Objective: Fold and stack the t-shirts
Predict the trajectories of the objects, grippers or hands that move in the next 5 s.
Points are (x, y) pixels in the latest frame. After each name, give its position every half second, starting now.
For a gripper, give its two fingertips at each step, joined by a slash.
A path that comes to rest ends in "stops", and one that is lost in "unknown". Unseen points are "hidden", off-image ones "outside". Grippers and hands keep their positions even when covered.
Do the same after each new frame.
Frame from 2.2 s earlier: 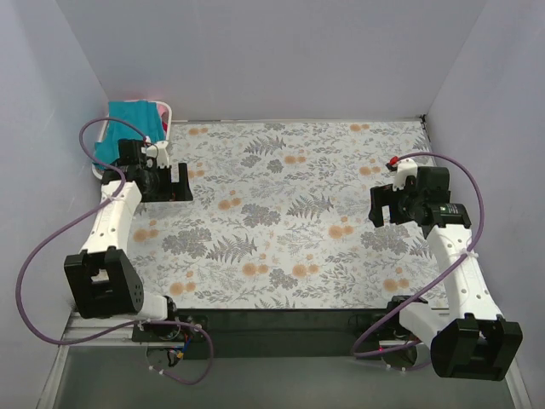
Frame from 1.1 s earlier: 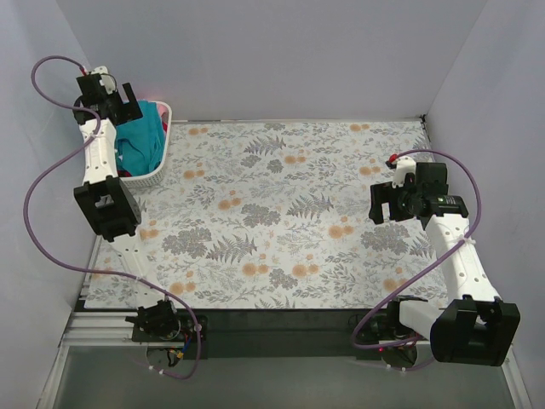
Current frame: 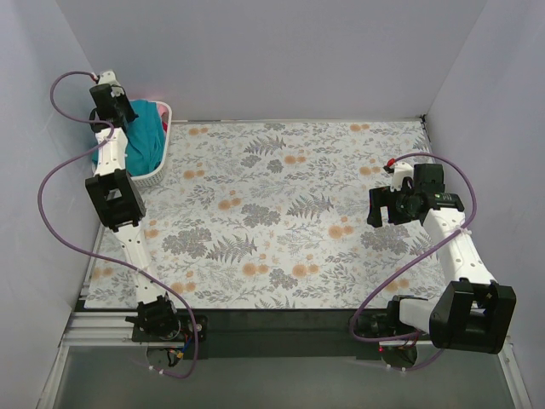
teal t-shirt: (133, 136) (137, 129) (182, 100) (243, 140) (256, 206) (256, 206) (256, 206) (257, 205) (265, 199) (280, 191) (291, 233)
robot's left gripper: (135, 105)/(135, 105) (135, 86)/(135, 86) (163, 9)/(163, 9) (225, 98)/(232, 86) (215, 184)/(231, 169) (204, 220)/(224, 208) (200, 192)/(218, 180) (206, 196)/(220, 186) (218, 166)/(218, 166) (218, 188)/(218, 188) (210, 239)/(223, 240)
robot's right gripper: (369, 219)/(395, 214) (368, 219)/(395, 214) (376, 214)/(403, 210) (382, 211)/(409, 208) (366, 213)/(389, 207) (325, 201)/(342, 192) (303, 185)/(319, 176) (290, 189)/(302, 181) (321, 171)/(321, 171) (346, 200)/(346, 200) (353, 232)/(365, 213)

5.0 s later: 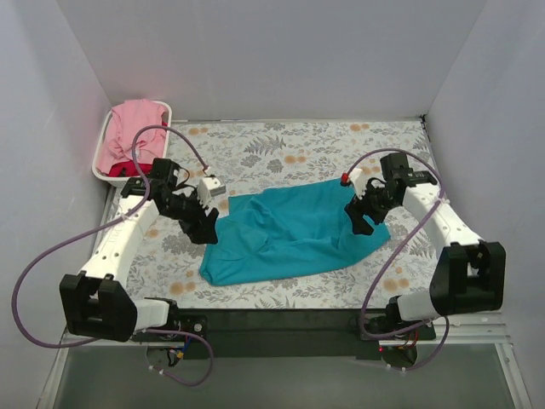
teal t-shirt: (291, 233) (291, 233) (291, 233) (291, 233) (289, 229) (286, 232) (283, 240) (283, 240) (283, 240) (283, 240) (282, 233)
robot's left gripper: (210, 239)/(223, 240) (224, 193)/(234, 188) (229, 199)/(241, 195) (237, 201)/(237, 201) (219, 162)/(219, 162) (209, 225)/(209, 225) (209, 240)/(209, 240) (210, 237)/(210, 237) (211, 234)/(211, 234) stops
robot's right gripper: (353, 231)/(365, 213) (357, 179)/(371, 171) (358, 173)/(374, 168) (357, 178)/(366, 175) (371, 171)/(371, 171) (375, 223)/(377, 221) (375, 216)/(382, 209) (367, 234)/(376, 226) (366, 238)/(373, 230) (366, 239)/(371, 233) (370, 236)/(370, 236)

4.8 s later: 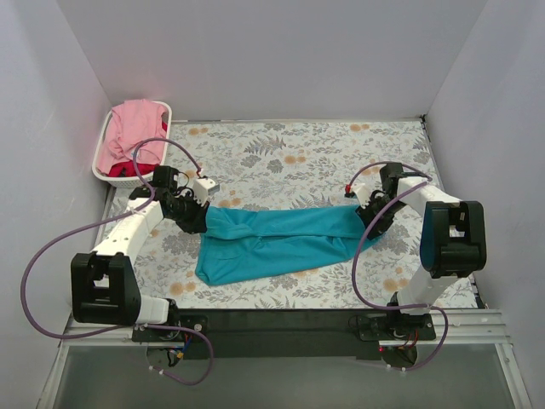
teal t-shirt: (283, 240) (281, 220) (294, 164) (296, 173) (302, 232) (295, 245) (297, 229) (299, 226) (298, 228) (297, 236) (298, 242)
robot's left gripper: (211, 234)/(211, 234) (203, 164)/(203, 164) (169, 110)/(169, 110) (107, 117)/(107, 117) (174, 153)/(174, 153) (205, 179)/(205, 179) (218, 155)/(218, 155) (228, 155)/(228, 155) (220, 162)/(220, 162) (217, 191)/(217, 191) (220, 218)/(220, 218)
robot's right gripper: (369, 238)/(370, 236) (379, 178)/(379, 178) (430, 117)/(430, 117) (513, 100)/(513, 100) (424, 137)/(424, 137) (380, 169)/(380, 169) (378, 160)/(378, 160) (382, 160)/(382, 160) (383, 163)/(383, 163) (385, 175)/(385, 175) (385, 184)/(385, 184)

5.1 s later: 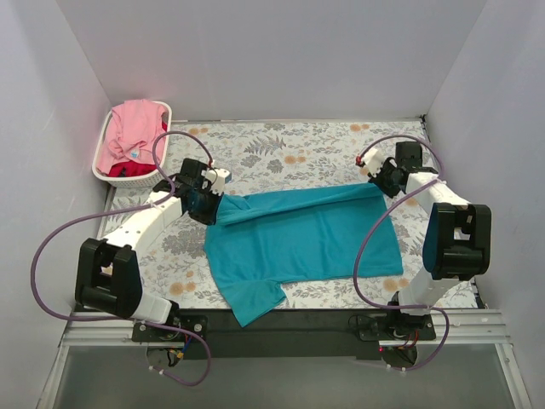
teal t-shirt: (299, 243) (299, 244) (299, 223) (299, 225) (299, 227) (299, 227) (296, 233) (293, 238) stops
robot's left gripper: (220, 224)/(220, 224) (219, 228)/(219, 228) (223, 150)/(223, 150) (227, 142)/(229, 141) (216, 157)/(225, 154) (227, 193)/(230, 191) (215, 219)/(218, 218) (217, 156)/(227, 150) (226, 167)/(235, 159) (227, 160)/(236, 153) (233, 162)/(243, 156)
robot's right gripper: (384, 187)/(384, 187) (384, 200)/(384, 200) (386, 156)/(386, 156) (381, 166)/(381, 166) (377, 172)/(392, 160) (376, 200)/(384, 194) (371, 222)/(379, 215) (374, 173)/(387, 165) (370, 175)/(382, 169) (371, 168)/(381, 163) (367, 174)/(377, 169)

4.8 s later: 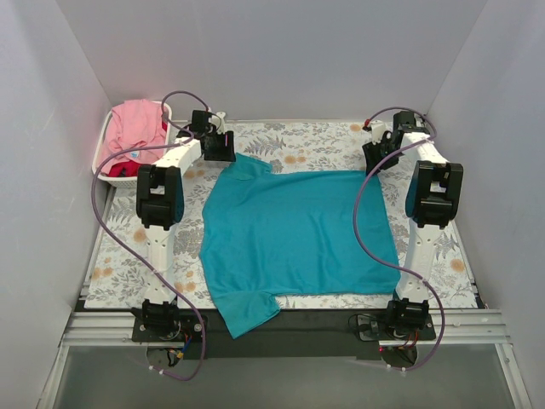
teal t-shirt: (293, 238) (293, 238) (293, 237) (295, 233) (295, 238) (297, 247) stops
robot's left gripper: (230, 161)/(240, 154) (239, 162)/(243, 159) (241, 157)/(241, 157) (238, 149)/(238, 149) (231, 163)/(231, 163) (228, 194)/(228, 194) (227, 221)/(227, 221) (222, 234)/(231, 233) (231, 212)/(241, 208) (243, 214)/(253, 211) (250, 214)/(256, 212)
robot's right gripper: (367, 173)/(378, 168) (370, 173)/(374, 171) (372, 169)/(372, 169) (376, 160)/(376, 160) (380, 171)/(380, 171) (381, 189)/(381, 189) (380, 195)/(380, 195) (380, 207)/(387, 200) (379, 202)/(385, 198) (378, 207)/(381, 205) (379, 210)/(380, 209)

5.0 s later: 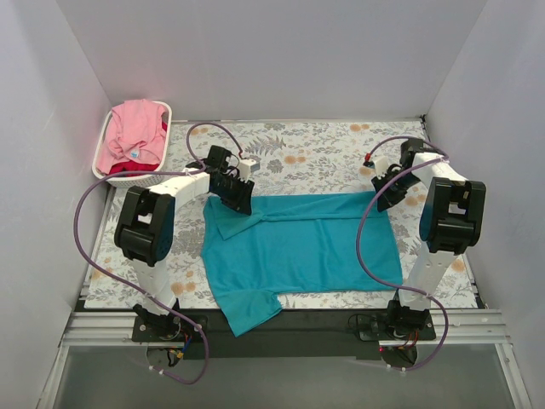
robot's left gripper: (251, 214)/(256, 213) (254, 218)/(254, 218) (251, 217)/(257, 215) (256, 217)/(264, 215) (262, 216)/(262, 216) (260, 235)/(260, 235) (254, 241)/(261, 240) (229, 196)/(239, 191) (218, 197)/(233, 190) (219, 197)/(222, 195) (216, 194)/(216, 194)
robot's right gripper: (379, 210)/(379, 209) (382, 215)/(382, 215) (383, 220)/(383, 220) (383, 220)/(383, 220) (383, 221)/(383, 221) (385, 221)/(385, 221) (387, 228)/(389, 225) (386, 200)/(393, 195) (383, 202)/(390, 198) (386, 203)/(387, 203) (388, 194)/(388, 194)

